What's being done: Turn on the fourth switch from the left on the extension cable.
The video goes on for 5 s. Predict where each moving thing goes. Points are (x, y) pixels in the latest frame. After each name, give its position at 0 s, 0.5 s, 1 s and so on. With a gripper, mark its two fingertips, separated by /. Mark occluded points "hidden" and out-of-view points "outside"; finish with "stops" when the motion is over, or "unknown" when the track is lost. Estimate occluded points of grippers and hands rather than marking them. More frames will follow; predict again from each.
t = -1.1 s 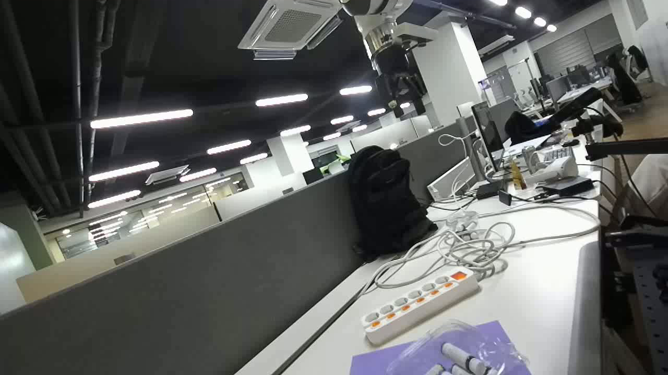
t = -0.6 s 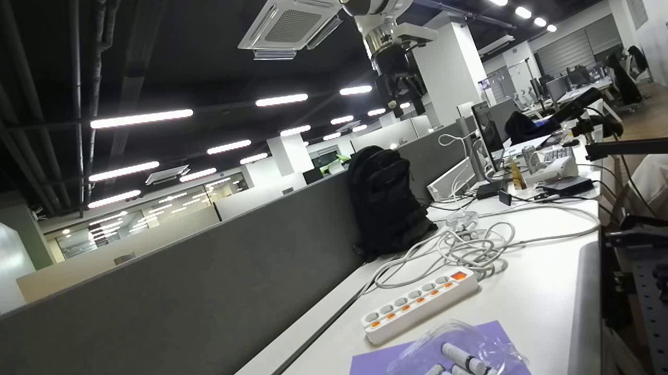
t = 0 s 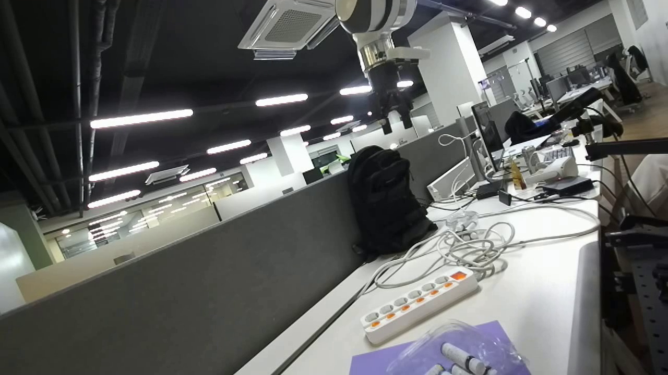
black robot gripper: (388, 133)/(409, 128) (381, 187)/(402, 179) (390, 220)/(412, 211) (398, 234)/(417, 225) (406, 250)/(420, 243) (412, 265)/(421, 260) (417, 279)/(422, 277) (416, 287)/(421, 285) (415, 295)/(419, 293) (414, 301)/(418, 299) (413, 302)/(418, 300)

